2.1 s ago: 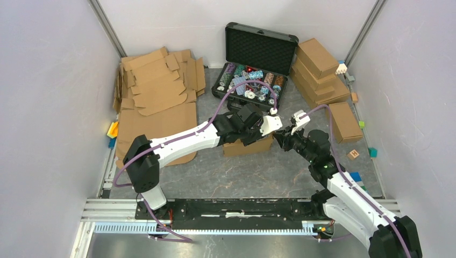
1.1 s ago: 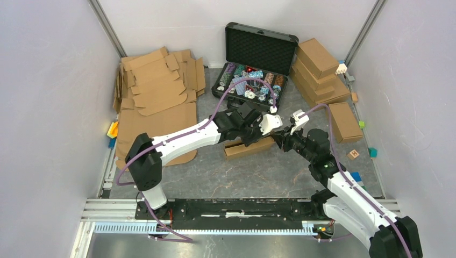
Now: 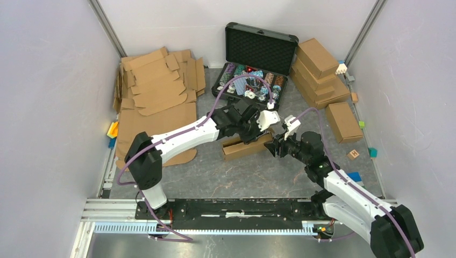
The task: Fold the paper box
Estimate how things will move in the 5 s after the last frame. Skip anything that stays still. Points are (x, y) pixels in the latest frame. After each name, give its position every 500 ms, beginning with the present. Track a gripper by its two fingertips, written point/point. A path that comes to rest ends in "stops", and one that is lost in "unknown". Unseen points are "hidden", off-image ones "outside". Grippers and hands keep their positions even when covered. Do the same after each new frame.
robot's right gripper: (264, 143)/(271, 138) (263, 142)/(269, 138) (269, 135)/(275, 131) stops

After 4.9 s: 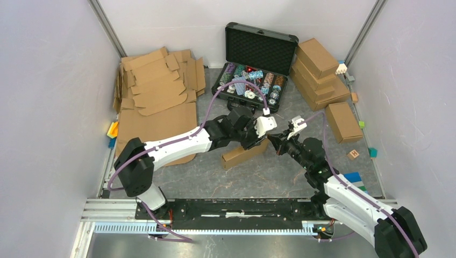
robot's right gripper: (268, 136)/(268, 136) (269, 136)/(272, 135) (274, 136)/(276, 135) (274, 134)/(276, 133) (274, 132)/(274, 132) (274, 133)/(274, 133) (275, 133)/(275, 133) (274, 134)/(274, 134) (276, 138)/(278, 137) (281, 131)/(281, 131) (274, 129)/(274, 129)

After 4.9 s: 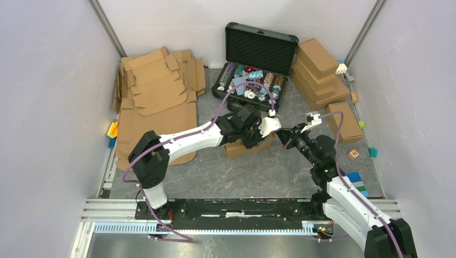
brown cardboard box: (249, 146) (248, 147) (248, 146) (249, 146) (248, 147) (248, 147) (248, 147) (249, 150) (250, 153) (249, 156) (243, 157)
robot's left gripper: (256, 138)/(258, 144) (256, 139)/(258, 144) (256, 138)/(258, 144) (256, 139)/(258, 144) (256, 139)/(258, 145) (255, 139)/(258, 147) (254, 139)/(258, 149) (253, 141)/(255, 146) (255, 147)/(256, 153) (253, 144)/(255, 158) (243, 146)/(246, 161)
robot's right gripper: (275, 129)/(275, 129) (272, 130)/(272, 130) (273, 131)/(273, 131) (274, 126)/(274, 126) (274, 132)/(274, 132) (274, 132)/(274, 132) (274, 132)/(274, 132) (275, 131)/(275, 131) (275, 143)/(287, 136) (268, 156)/(280, 143) (257, 160)/(267, 143)

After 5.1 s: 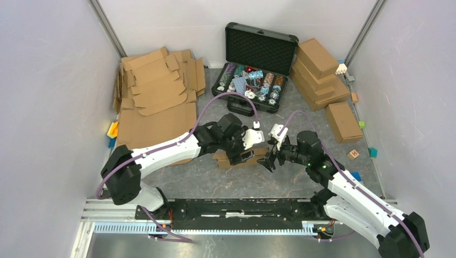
robot's left gripper: (242, 146)/(246, 161) (233, 136)/(243, 154) (200, 138)/(218, 144) (192, 140)/(210, 142) (193, 141)/(211, 143) (192, 143)/(210, 145) (191, 143)/(209, 145) (191, 143)/(209, 146) (192, 143)/(210, 146) (191, 144)/(209, 147) (205, 149)/(217, 155)
robot's right gripper: (257, 159)/(267, 142) (252, 156)/(260, 137) (242, 154)/(243, 131) (244, 163)/(240, 145) (244, 162)/(241, 149) (247, 164)/(244, 151) (248, 163)/(246, 152) (250, 159)/(248, 149) (248, 161)/(246, 152) (247, 159)/(245, 153) (244, 158)/(243, 151)

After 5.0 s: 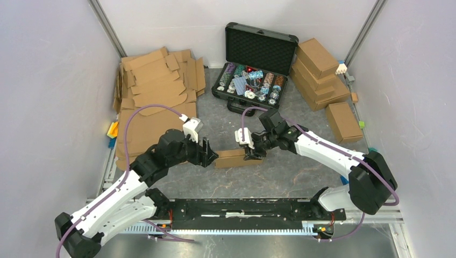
robot's left gripper: (205, 149)/(217, 155) (209, 153)/(220, 160) (212, 150)/(220, 155) (211, 155)/(219, 161) (214, 156)/(216, 158) (216, 155)/(216, 155) (216, 154)/(216, 154) (217, 154)/(217, 154) (217, 154)/(217, 154) (217, 155)/(217, 155) (212, 159)/(217, 161)

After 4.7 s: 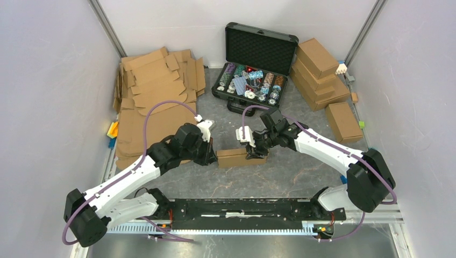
robot's left gripper: (216, 159)/(216, 159) (213, 152)/(218, 154) (212, 155)/(216, 156) (212, 155)/(217, 156) (213, 148)/(221, 149) (216, 153)/(224, 155) (217, 152)/(225, 154) stops
robot's right gripper: (246, 157)/(245, 151) (246, 157)/(245, 151) (246, 157)/(245, 151) (247, 160)/(246, 149) (246, 160)/(245, 143) (243, 154)/(244, 134) (242, 146)/(242, 146) (248, 153)/(248, 153) (248, 138)/(248, 138) (249, 144)/(249, 144) (249, 137)/(249, 137)

